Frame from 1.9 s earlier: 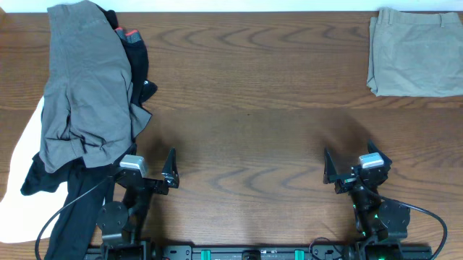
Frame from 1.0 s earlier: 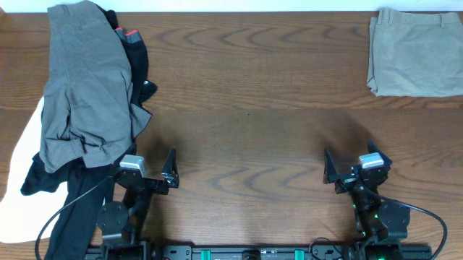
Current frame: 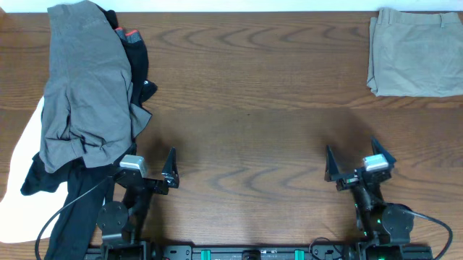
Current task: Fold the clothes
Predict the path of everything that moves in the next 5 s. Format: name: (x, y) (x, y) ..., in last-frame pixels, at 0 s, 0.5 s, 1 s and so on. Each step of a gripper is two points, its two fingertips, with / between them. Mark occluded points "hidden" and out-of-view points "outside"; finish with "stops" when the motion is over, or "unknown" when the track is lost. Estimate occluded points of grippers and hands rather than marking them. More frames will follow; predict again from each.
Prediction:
robot's left gripper: (136, 144)/(173, 150) (131, 134)/(169, 138) (127, 101)/(164, 100) (127, 71)/(162, 70) (99, 52)/(135, 51) (103, 67)/(129, 66) (118, 72)/(119, 72) (110, 27)/(111, 27) (141, 26)/(153, 27) (109, 50)/(141, 51) (116, 67)/(119, 67)
robot's right gripper: (328, 145)/(369, 136) (326, 142)/(369, 128) (323, 94)/(363, 79) (305, 64)/(337, 57) (301, 63)/(331, 59) (294, 73)/(322, 72) (293, 73)/(321, 70) (294, 69)/(321, 68) (303, 67)/(331, 68) (303, 69)/(331, 71) (303, 70)/(332, 72)

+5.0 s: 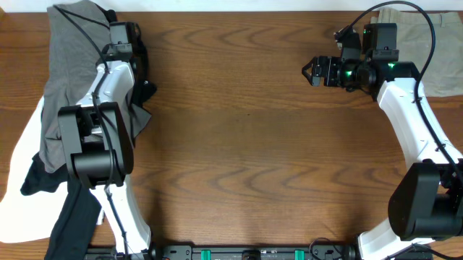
grey shorts: (89, 92) (110, 95) (152, 101) (197, 107) (198, 108) (197, 108) (199, 110) (230, 118) (250, 121) stops
robot's left gripper: (116, 67)/(119, 67) (108, 48)/(108, 48) (170, 44)/(171, 45) (200, 66)/(201, 66) (202, 67)/(203, 67) (202, 67)/(203, 67) (200, 66)/(209, 69) (199, 56)/(211, 59) (209, 65)/(216, 67) (223, 108)/(229, 111) (210, 116)/(218, 120)
robot's right gripper: (303, 70)/(332, 72) (303, 70)/(332, 72) (309, 68)/(337, 71) (315, 69)/(343, 74) (271, 86)/(289, 85) (253, 110)/(270, 105) (270, 109)/(270, 109) (341, 87)/(341, 87) (341, 97)/(341, 97) (340, 95)/(340, 95) (340, 90)/(340, 90)

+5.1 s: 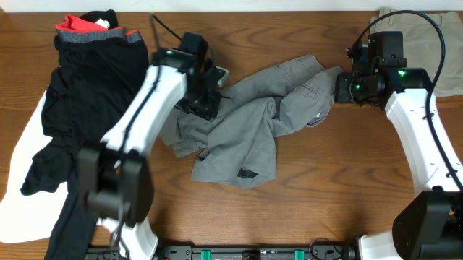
grey shorts: (250, 121) (246, 120) (245, 120) (243, 117) (239, 111) (242, 109) (247, 112) stops
robot's left gripper: (206, 110)/(216, 114) (235, 141)/(248, 151) (235, 147)/(260, 158) (224, 148)/(224, 148) (171, 93)/(171, 93) (163, 89)/(164, 89) (176, 96)/(180, 96) (157, 108)/(187, 108) (193, 147)/(219, 146) (203, 141)/(227, 138) (219, 141)/(231, 139)
robot's right gripper: (340, 89)/(340, 89) (339, 87)/(340, 87) (339, 88)/(340, 88) (339, 88)/(340, 88) (350, 83)/(350, 83) (360, 74)/(360, 74) (356, 84)/(356, 84) stops

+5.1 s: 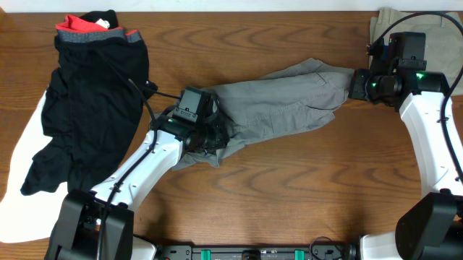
grey shorts: (247, 113) (245, 108) (242, 99) (248, 104) (240, 145) (251, 121) (259, 105) (260, 106) (261, 120) (269, 132) (280, 141)
robot's left gripper: (222, 139)/(228, 138) (183, 97)/(183, 97) (139, 53)/(140, 53) (92, 71)/(93, 71) (71, 98)/(73, 98) (142, 35)/(143, 35) (178, 23)/(179, 23) (181, 33)/(182, 33) (171, 68)/(172, 68) (190, 121)/(191, 121) (209, 168)/(209, 168)
robot's right gripper: (354, 85)/(354, 85) (356, 82)/(356, 82) (367, 60)/(367, 60) (416, 77)/(416, 77) (428, 98)/(428, 98) (385, 53)/(385, 53) (354, 46)/(354, 46) (341, 47)/(341, 47) (349, 65)/(349, 65) (367, 92)/(367, 92) (376, 102)/(376, 102)

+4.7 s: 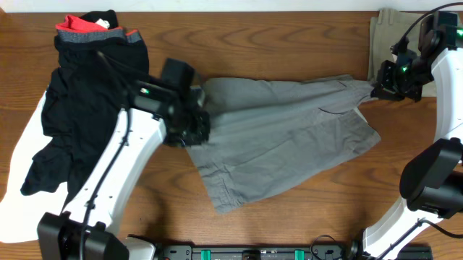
grey shorts: (275, 136) (284, 146) (292, 153) (292, 152) (280, 140) (269, 121) (259, 106) (256, 124) (261, 130) (263, 134) (262, 137)
robot's left gripper: (202, 140)/(203, 140) (211, 179)/(212, 179) (225, 184)/(226, 184) (221, 182)/(222, 182) (209, 175)/(209, 175) (193, 125)/(193, 125) (184, 107)/(184, 107) (182, 137)/(182, 137) (195, 176)/(205, 175) (203, 182)/(210, 182) (198, 198)/(205, 197)
robot's right gripper: (376, 94)/(376, 94) (379, 112)/(379, 112) (391, 115)/(391, 115) (368, 123)/(368, 123) (342, 142)/(342, 142) (330, 113)/(330, 113) (332, 96)/(332, 96) (341, 114)/(341, 114) (345, 125)/(346, 126) (337, 121)/(355, 125) (332, 108)/(353, 111)

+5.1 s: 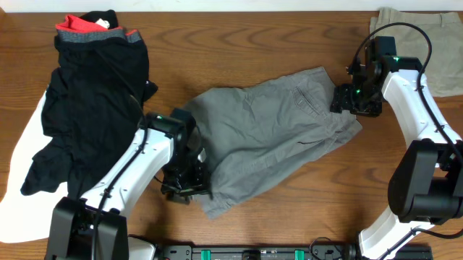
grey shorts: (262, 138) (260, 138) (260, 138) (260, 138) (260, 138) (259, 138) (259, 138) (259, 138) (256, 138) (250, 121) (252, 109)
robot's left gripper: (191, 203)/(214, 200) (210, 189)/(226, 189) (210, 170)/(211, 170) (205, 146)/(206, 146) (205, 158)/(206, 158) (212, 198)/(213, 198) (212, 199)/(213, 199) (214, 166)/(215, 166) (188, 136)/(188, 136) (188, 131)/(189, 131) (190, 142)/(191, 142)
robot's right gripper: (331, 108)/(354, 111) (332, 99)/(345, 100) (302, 107)/(302, 107) (295, 154)/(295, 154) (297, 159)/(297, 159) (305, 153)/(305, 153) (307, 111)/(309, 111) (296, 125)/(298, 125) (287, 147)/(287, 147) (274, 121)/(274, 121) (278, 94)/(278, 94)

